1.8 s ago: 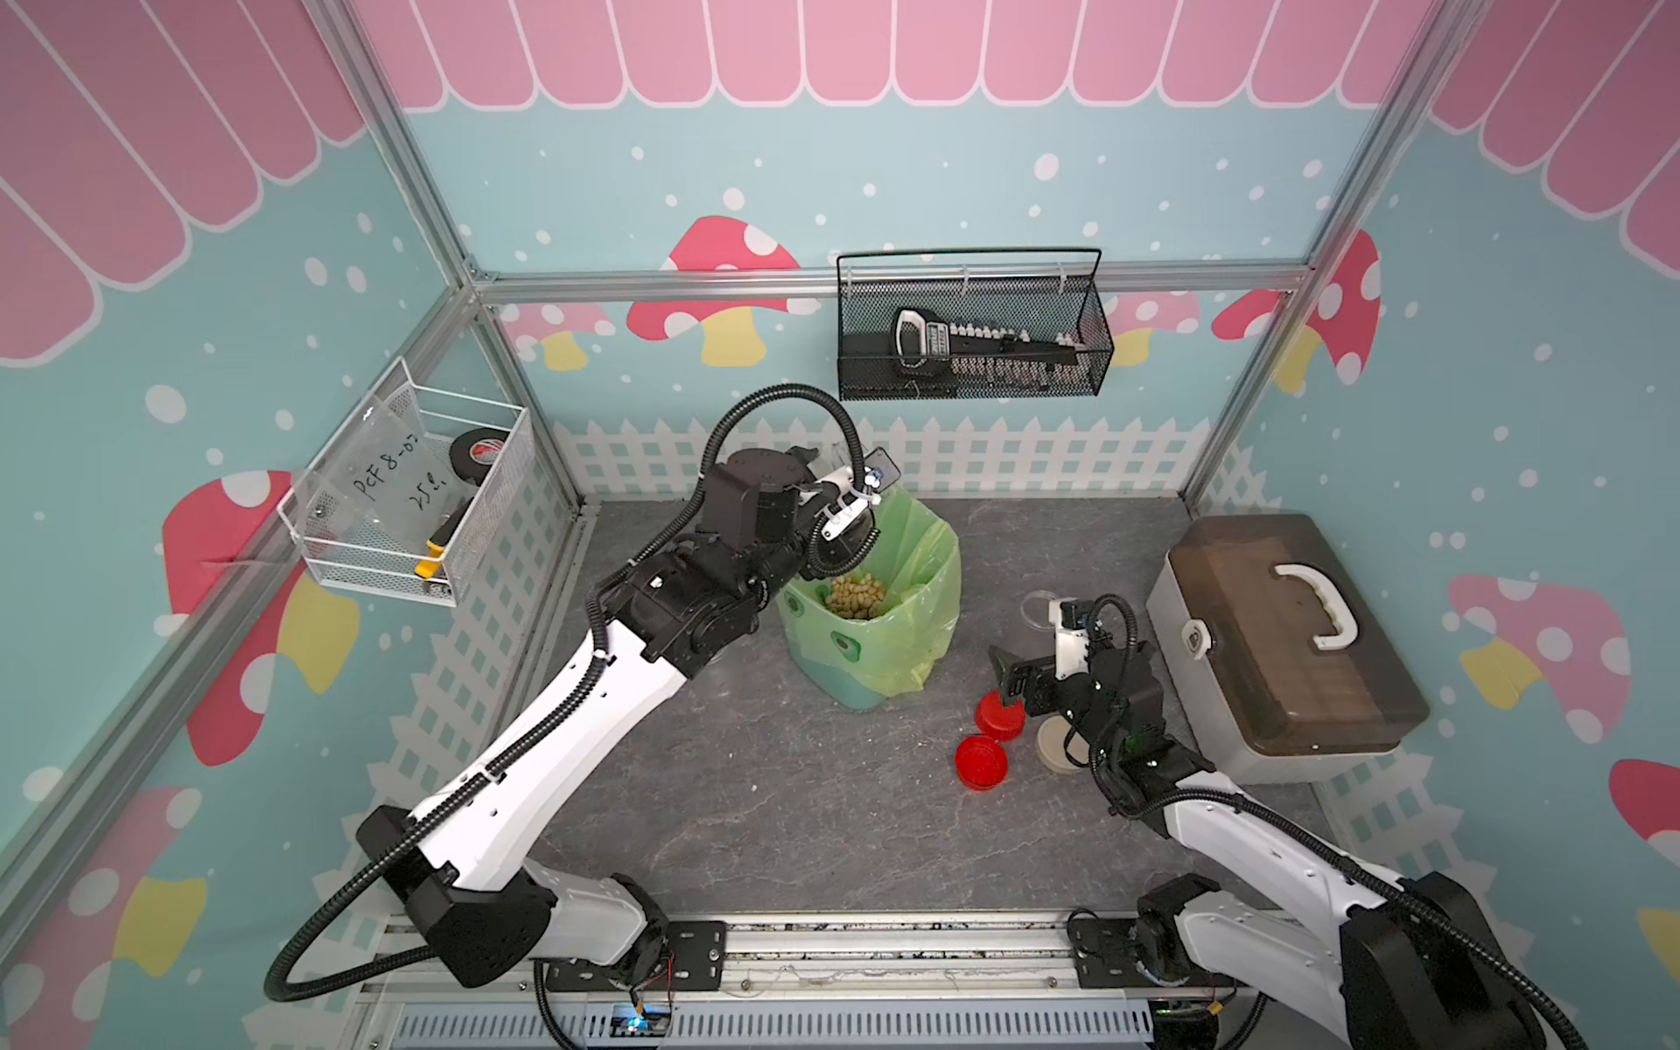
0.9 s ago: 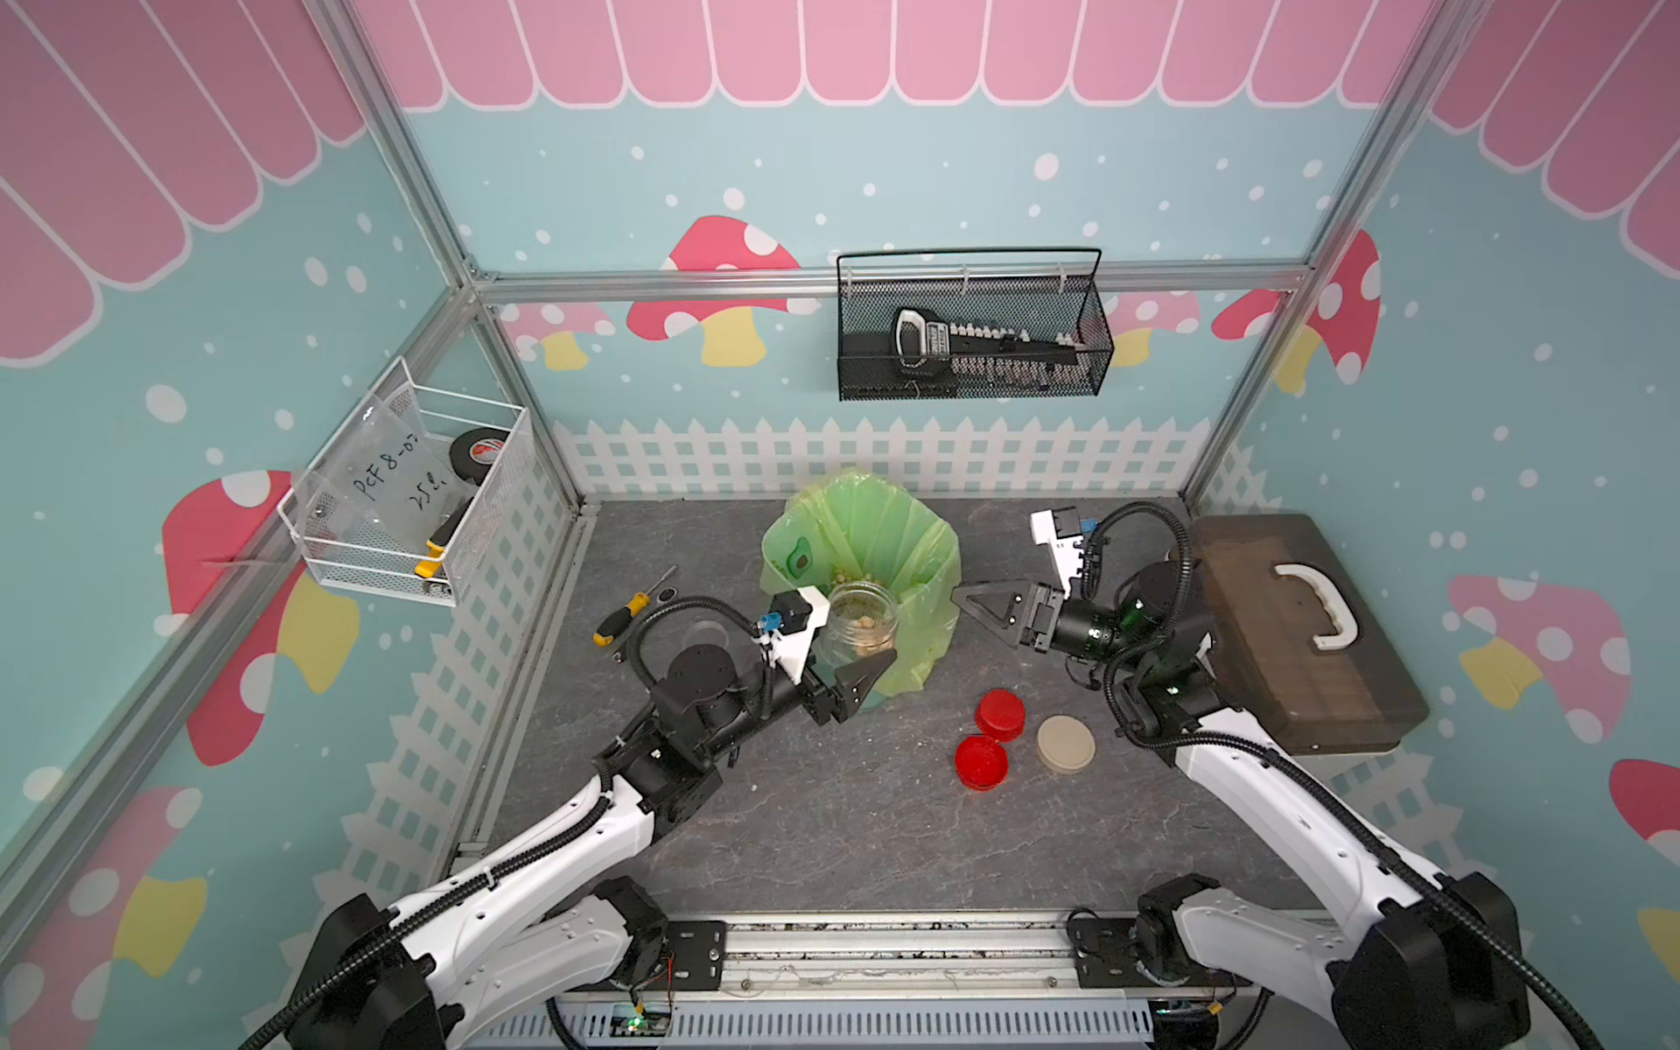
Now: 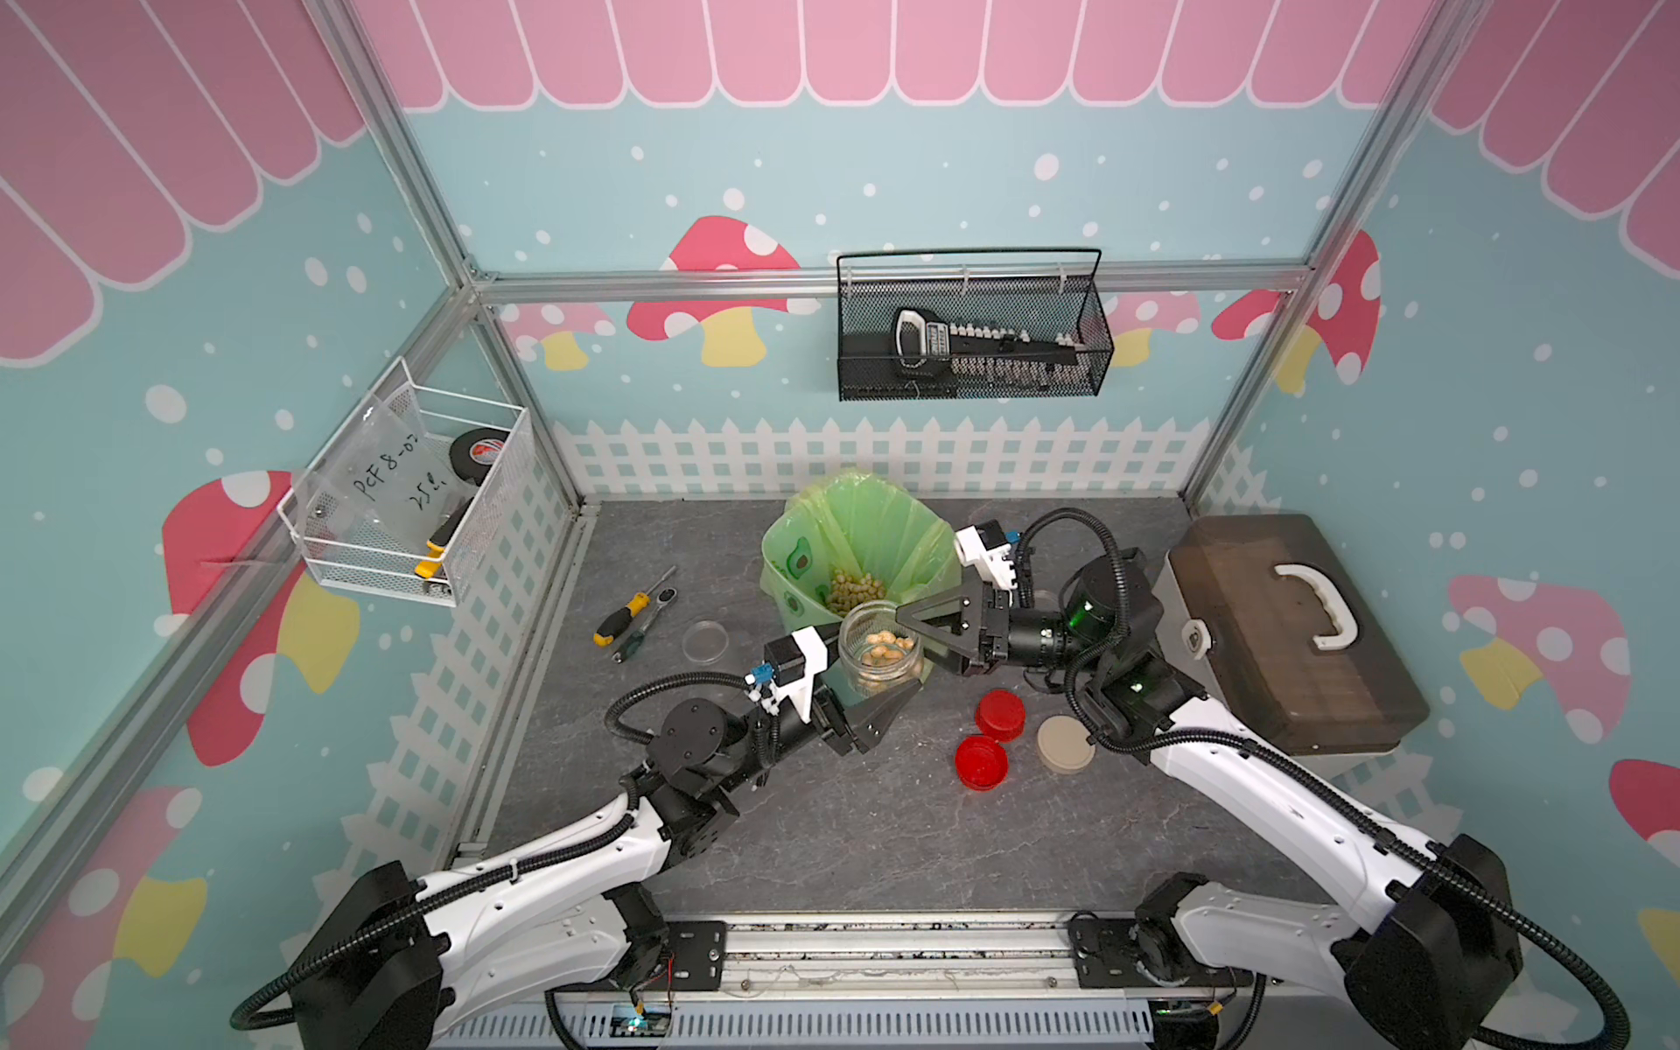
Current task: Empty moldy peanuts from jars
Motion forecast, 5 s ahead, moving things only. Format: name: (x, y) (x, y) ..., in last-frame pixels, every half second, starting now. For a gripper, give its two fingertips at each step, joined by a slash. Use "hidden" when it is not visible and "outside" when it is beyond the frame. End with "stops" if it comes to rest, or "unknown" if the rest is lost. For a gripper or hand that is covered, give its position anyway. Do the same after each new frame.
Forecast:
clear plastic jar: (879, 648) (879, 646) (879, 646) (879, 646) (881, 647) (891, 646) (908, 641) (917, 605) (921, 567) (908, 554) (895, 547)
robot's left gripper: (876, 622)/(915, 679) (875, 619)/(916, 677) (876, 619)/(917, 677) (875, 619)/(917, 677) (877, 622)/(918, 680) (875, 619)/(922, 683) (870, 610)/(923, 681) (822, 602)/(883, 672) (747, 599)/(819, 640) (704, 599)/(780, 628) (684, 601)/(758, 616)
robot's right gripper: (898, 613)/(895, 635) (890, 624)/(890, 643) (878, 634)/(878, 654) (877, 634)/(879, 655) (876, 631)/(882, 650) (877, 635)/(885, 652) (897, 625)/(907, 641) (926, 590)/(943, 600) (920, 540)/(944, 544) (904, 521)/(940, 514) (873, 533)/(915, 509)

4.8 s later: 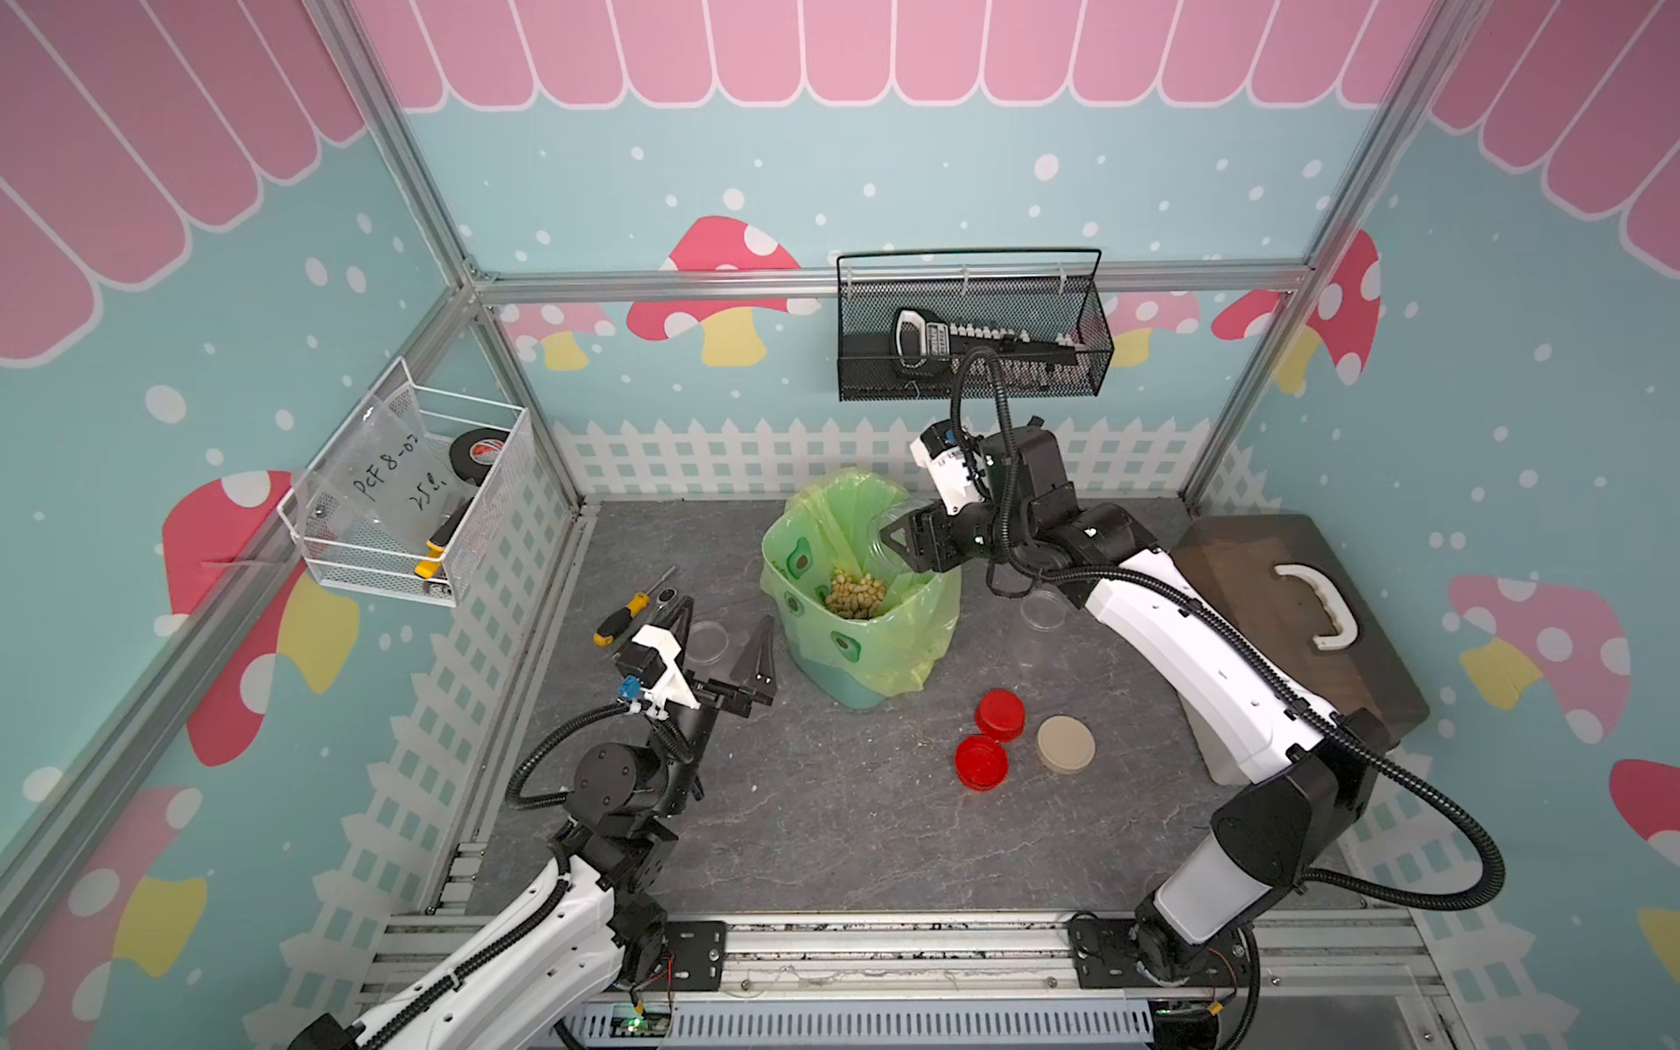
clear plastic jar: (900, 546) (887, 547) (875, 548) (871, 547) (866, 551) stops
robot's right gripper: (885, 533)/(925, 515) (859, 541)/(900, 509) (866, 536)/(906, 498) (864, 537)/(903, 498) (863, 536)/(901, 498) (856, 543)/(890, 504) (860, 526)/(894, 486) (862, 525)/(896, 484) (862, 524)/(893, 482) stops

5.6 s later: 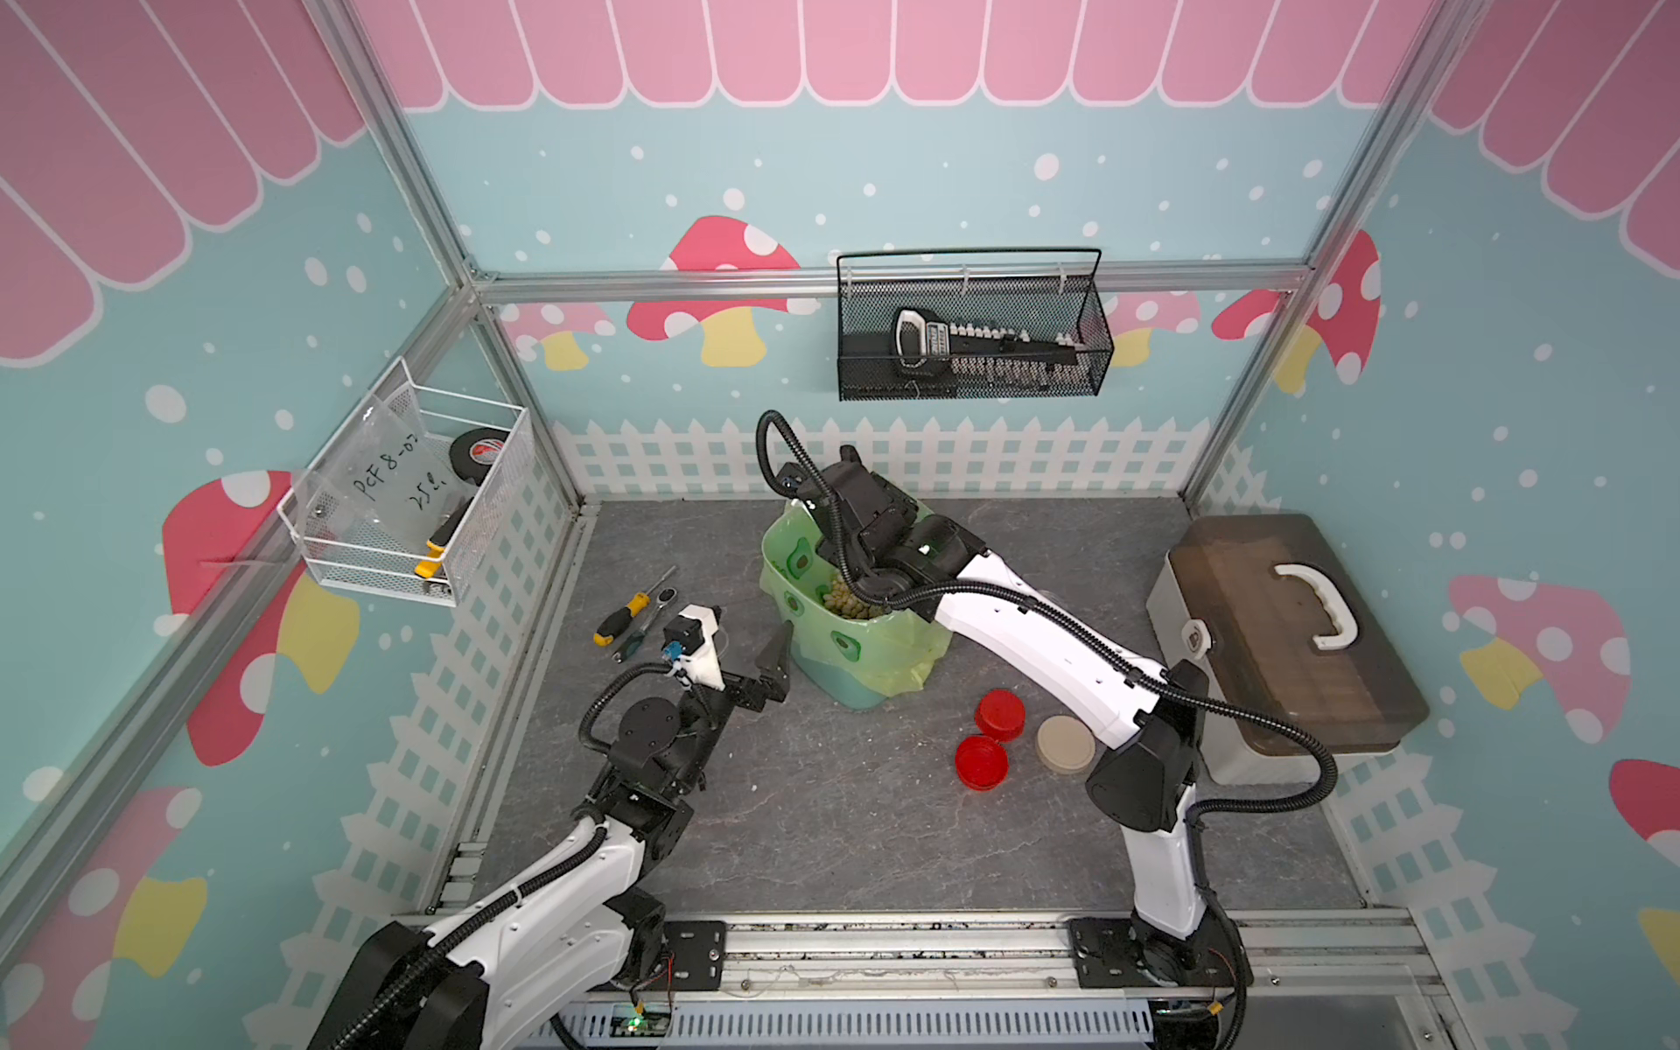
clear plastic jar: (850, 549) (858, 535) (887, 527) (897, 517) (894, 511) (908, 543) (934, 596) (955, 656) (960, 720) (945, 751) (917, 750)
robot's left gripper: (722, 608)/(789, 625) (722, 608)/(789, 624) (722, 606)/(790, 623) (724, 606)/(790, 623) (724, 606)/(791, 624) (731, 606)/(796, 627) (758, 601)/(816, 631) (816, 619)/(858, 656) (808, 692)/(854, 733) (749, 697)/(809, 724) (773, 709)/(828, 741)
robot's right gripper: (846, 527)/(879, 485) (855, 517)/(895, 479) (874, 511)/(920, 481) (895, 502)/(940, 484) (893, 497)/(929, 488) (890, 515)/(917, 511) (923, 562)/(944, 556) (950, 655)/(968, 647) (956, 711)/(970, 708) (937, 739)/(956, 741) (900, 749)/(925, 751)

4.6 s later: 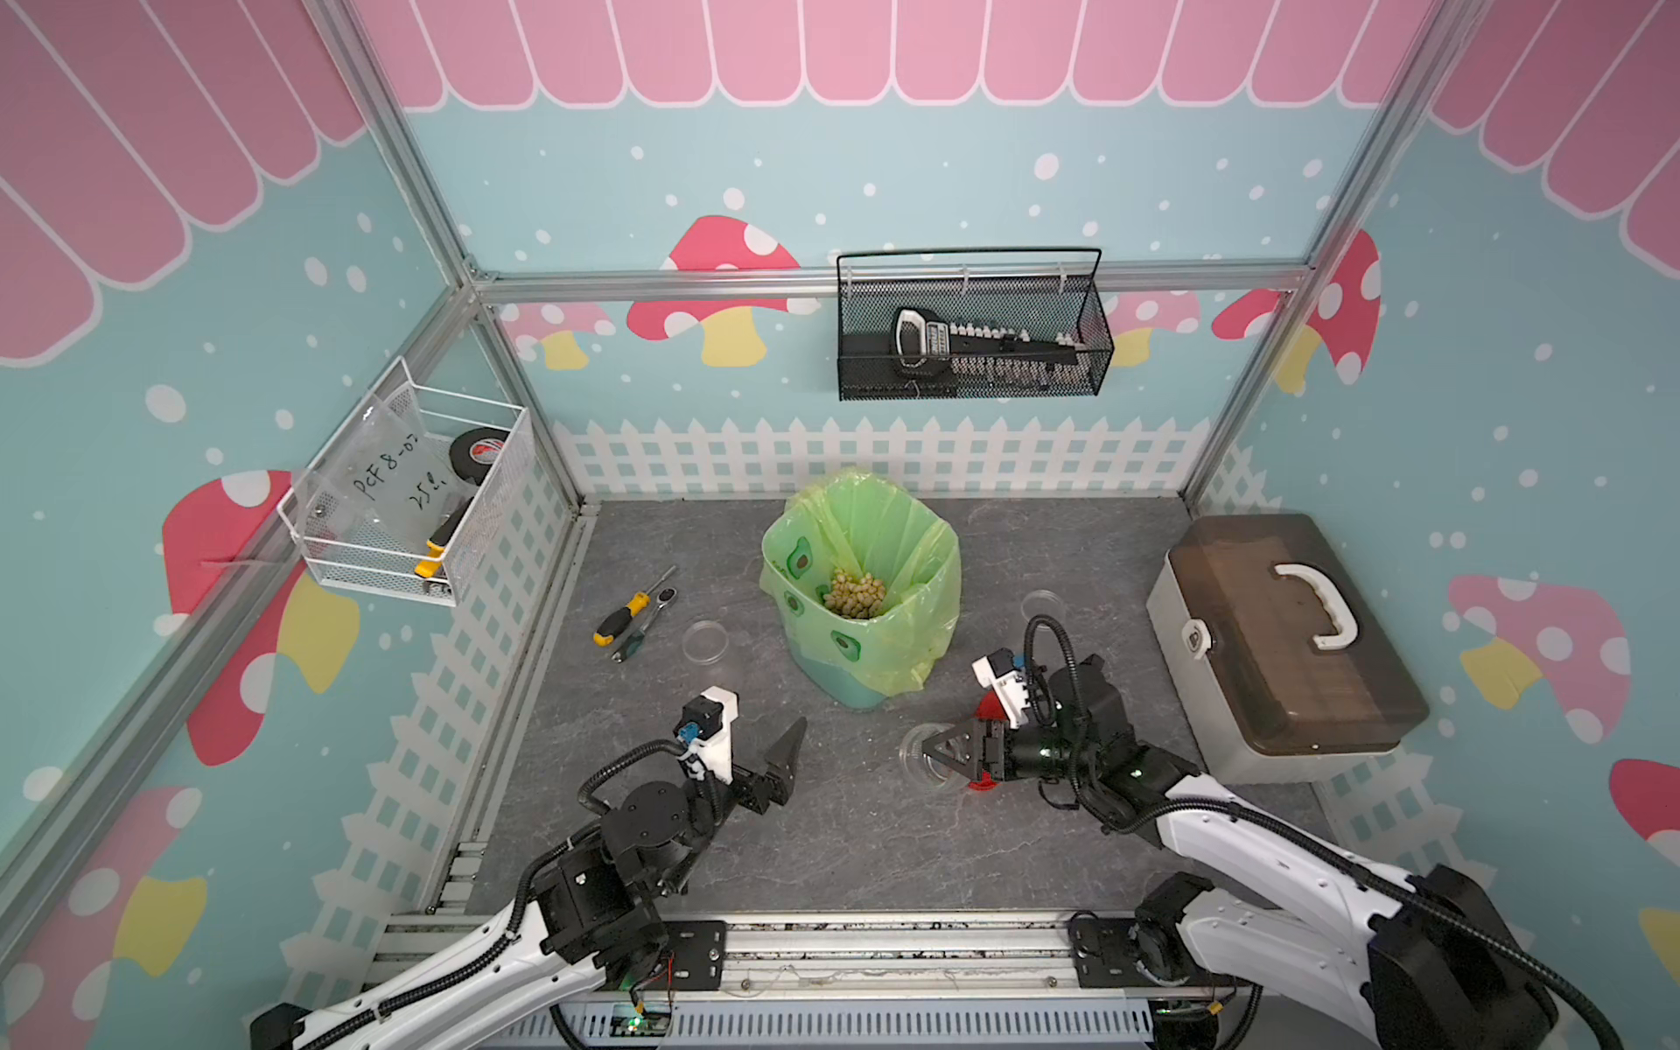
clear plastic jar: (932, 753) (913, 749) (895, 745) (892, 740) (885, 738) (874, 743) (861, 743) (848, 737) (804, 719) (753, 698) (766, 711)
robot's left gripper: (740, 697)/(803, 723) (790, 706)/(841, 738) (819, 707)/(857, 727) (837, 726)/(864, 738) (846, 729)/(864, 736) (847, 735)/(856, 738) (831, 739)/(836, 741) (816, 733)/(819, 734) (774, 719)/(778, 719) (725, 695)/(729, 696) (745, 715)/(749, 716)
robot's right gripper: (924, 745)/(945, 746) (893, 743)/(917, 745) (886, 739)/(909, 741) (882, 731)/(904, 731) (872, 728)/(895, 726) (857, 737)/(884, 732) (841, 740)/(876, 730) (864, 718)/(912, 694) (952, 680)/(1018, 650) (991, 686)/(1061, 665) (993, 685)/(1063, 664)

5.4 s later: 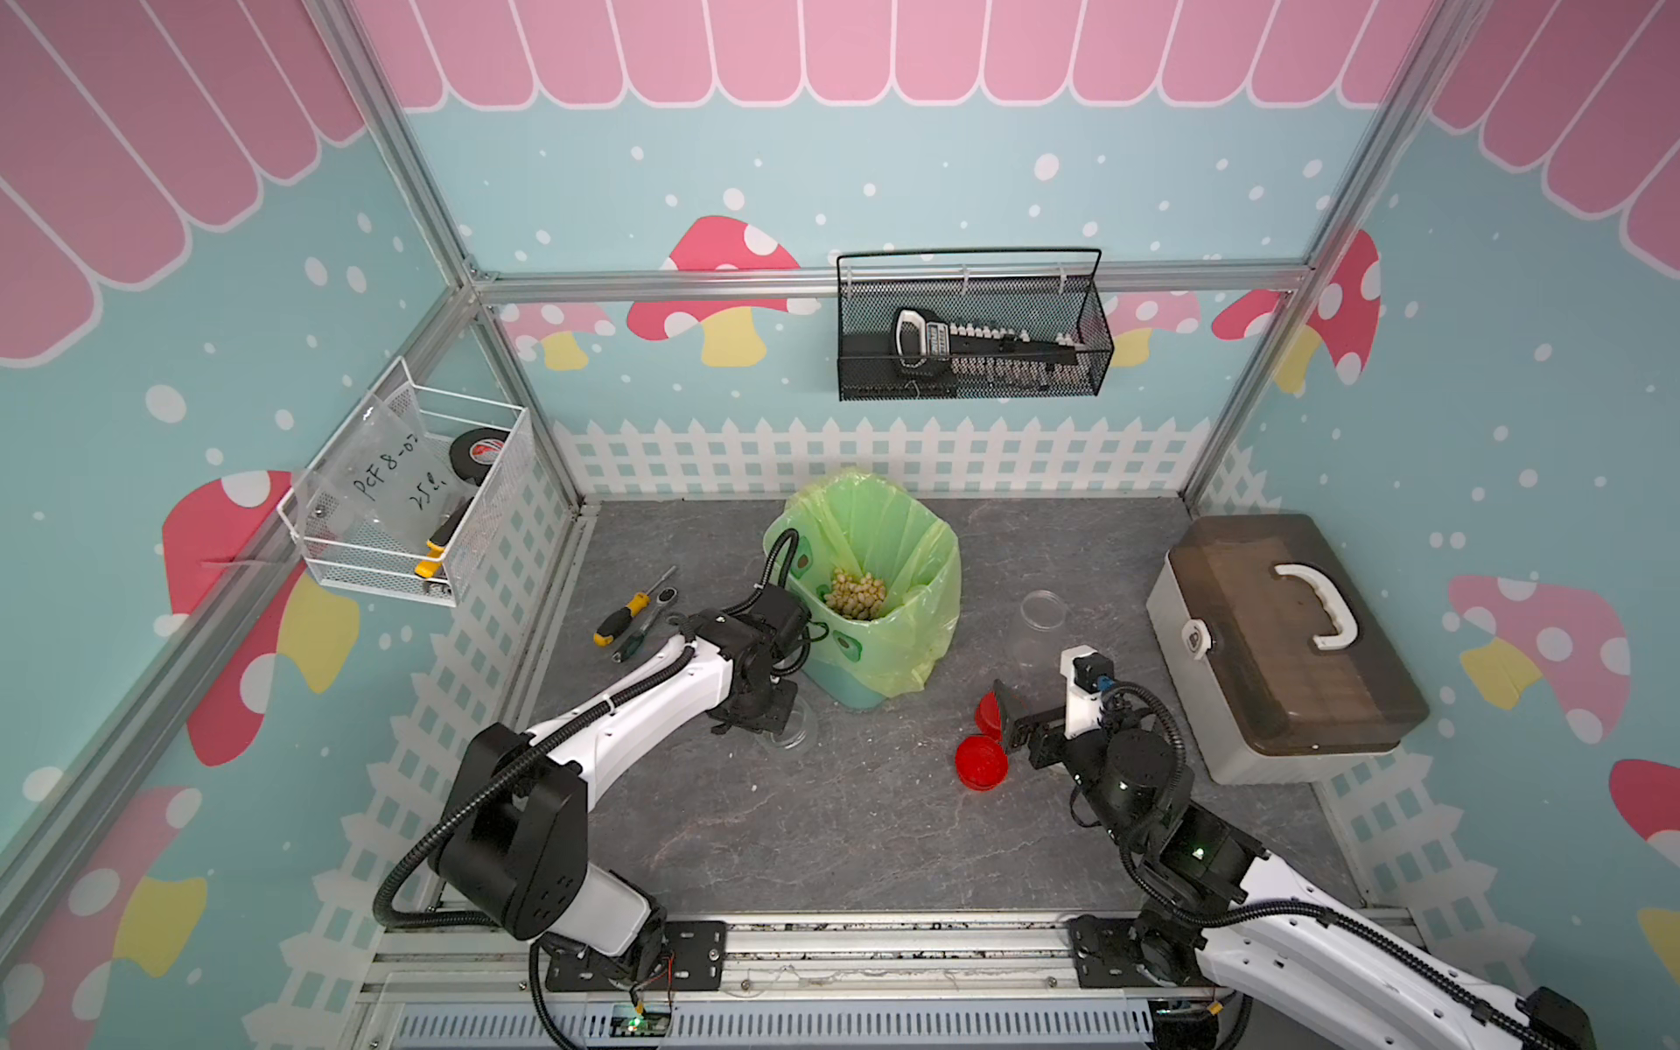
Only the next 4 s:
bin with green bag: (864, 591) (874, 583) (898, 575) stops
robot's left gripper: (756, 717)/(760, 718) (756, 704)/(760, 705) (775, 697)/(778, 698) (758, 721)/(762, 723) (741, 707)/(780, 726) (718, 655)/(770, 671) (645, 647)/(710, 647) (620, 672)/(684, 659) (586, 682)/(646, 660)
robot's right gripper: (996, 683)/(1066, 664) (998, 683)/(1068, 665) (1000, 682)/(1069, 665) (1002, 681)/(1071, 664) (1002, 681)/(1072, 665) (1004, 680)/(1074, 665) (1044, 644)/(1118, 643) (1089, 620)/(1169, 625) (1115, 628)/(1193, 641)

